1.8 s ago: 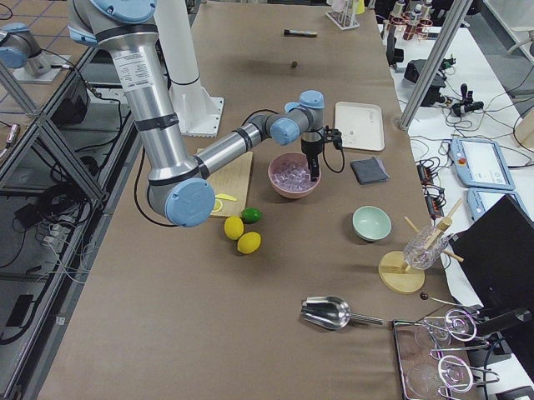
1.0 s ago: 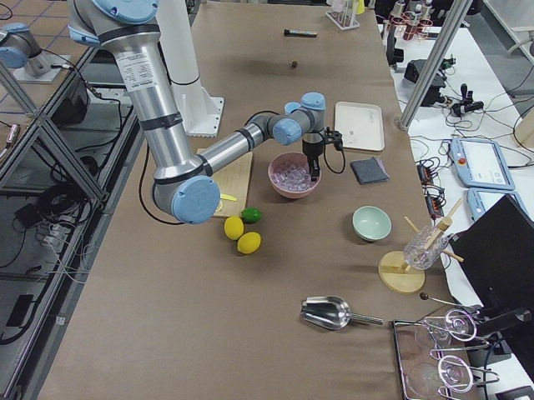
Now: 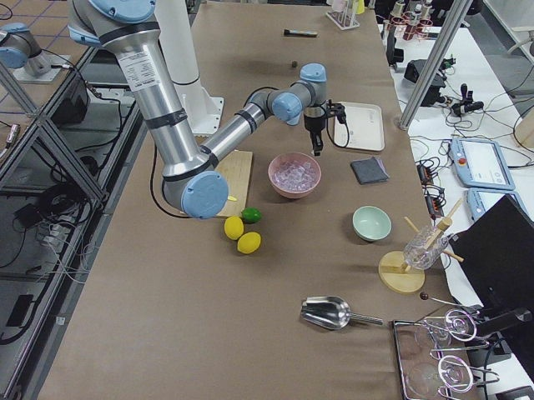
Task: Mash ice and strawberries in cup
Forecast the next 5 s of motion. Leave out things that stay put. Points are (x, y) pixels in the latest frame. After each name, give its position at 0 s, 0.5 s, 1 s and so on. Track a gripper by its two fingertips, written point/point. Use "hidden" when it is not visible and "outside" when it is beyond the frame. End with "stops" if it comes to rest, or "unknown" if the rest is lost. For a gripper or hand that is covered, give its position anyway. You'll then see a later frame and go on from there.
clear ice cube: (317, 154) (312, 122) (305, 110) (299, 100) hidden hidden hidden hidden hidden hidden hidden
robot's right gripper: (316, 152)/(317, 155) (311, 117)/(312, 121) (305, 100)/(305, 103) (300, 97)/(300, 101) (296, 100)/(297, 104) (295, 102)/(295, 106) (296, 96)/(297, 109) (303, 108)/(305, 124) (303, 129)/(309, 145) (304, 147)/(313, 161) (305, 158)/(315, 170)

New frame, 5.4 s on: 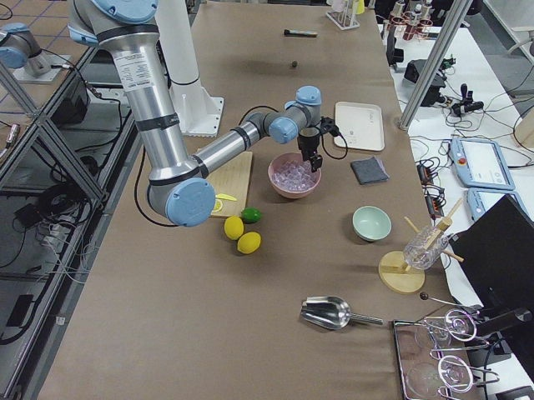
clear ice cube: (302, 171) (302, 171) (302, 171) (302, 168) (303, 159) (303, 149) (302, 132) (299, 107) hidden hidden hidden
robot's right gripper: (305, 161)/(314, 172) (302, 162)/(310, 172) (299, 166)/(305, 175) (298, 166)/(303, 173) (299, 169)/(301, 172) (302, 153)/(305, 157) (302, 126)/(303, 130) (299, 99)/(300, 103) (295, 95)/(295, 99) (291, 100)/(291, 103) (290, 98)/(291, 107)

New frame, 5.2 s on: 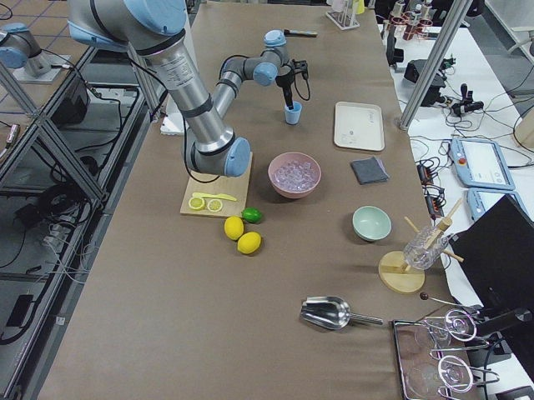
robot's right gripper: (289, 97)/(291, 110) (292, 114)/(295, 129) (287, 141)/(293, 156) (282, 159)/(291, 173) (281, 166)/(289, 179) (281, 171)/(288, 180) (282, 174)/(287, 181) stops

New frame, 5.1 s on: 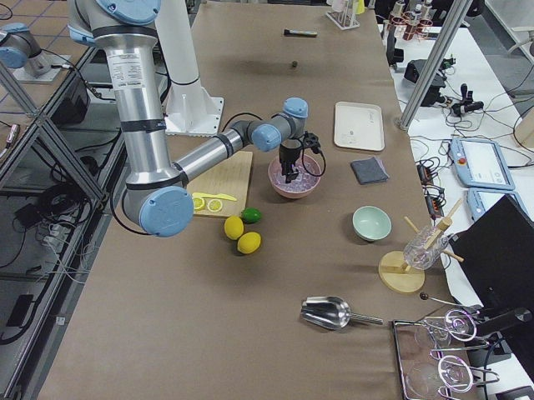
clear ice cube: (285, 181) (285, 181) (284, 181) (283, 176) (289, 153) (295, 130) (295, 110) (294, 99) hidden hidden hidden
robot's left gripper: outside outside outside outside outside outside outside outside outside outside outside/(299, 2)
robot's right gripper: (284, 176)/(288, 183) (283, 175)/(286, 182) (281, 177)/(284, 183) (280, 178)/(282, 182) (287, 162)/(289, 166) (296, 128)/(297, 132) (296, 102)/(296, 105) (294, 97)/(294, 100) (294, 101)/(295, 104) (292, 99)/(294, 110) (300, 104)/(303, 119)

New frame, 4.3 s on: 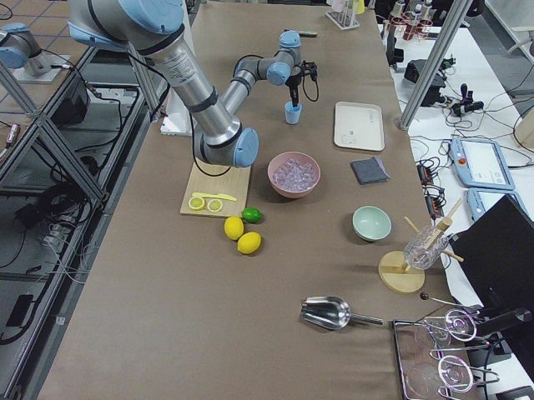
robot's left gripper: outside outside (300, 9)/(298, 14) (301, 38)/(299, 44) (303, 61)/(300, 68) (301, 62)/(298, 69) (300, 62)/(296, 67) (296, 61)/(295, 64) (295, 59)/(293, 63) (294, 53)/(289, 61) (290, 60)/(287, 66)
robot's right gripper: (294, 101)/(295, 106) (295, 97)/(297, 111) (308, 120)/(313, 136) (318, 142)/(325, 161) (325, 168)/(333, 189) (330, 184)/(340, 206) (332, 194)/(344, 217) stops

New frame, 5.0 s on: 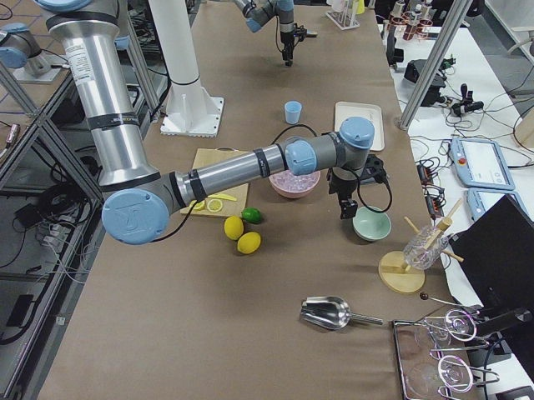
small red strawberry: (290, 63) (290, 63) (290, 63) (291, 65) (293, 68) (295, 72) (292, 84) (290, 94) (290, 102) hidden hidden
robot's left gripper: (291, 59)/(287, 65) (289, 63)/(286, 67) (289, 64)/(287, 66) (294, 61)/(293, 63) (300, 60)/(299, 63) (296, 70)/(295, 73) (291, 84)/(290, 87) (286, 93)/(285, 96) (288, 102)/(288, 105) (290, 103)/(289, 106) (291, 93)/(289, 101)
robot's right gripper: (332, 194)/(343, 217) (332, 196)/(343, 219) (332, 196)/(343, 219) (331, 197)/(342, 220) (331, 213)/(341, 237) (330, 239)/(339, 267) (332, 248)/(339, 277) stops

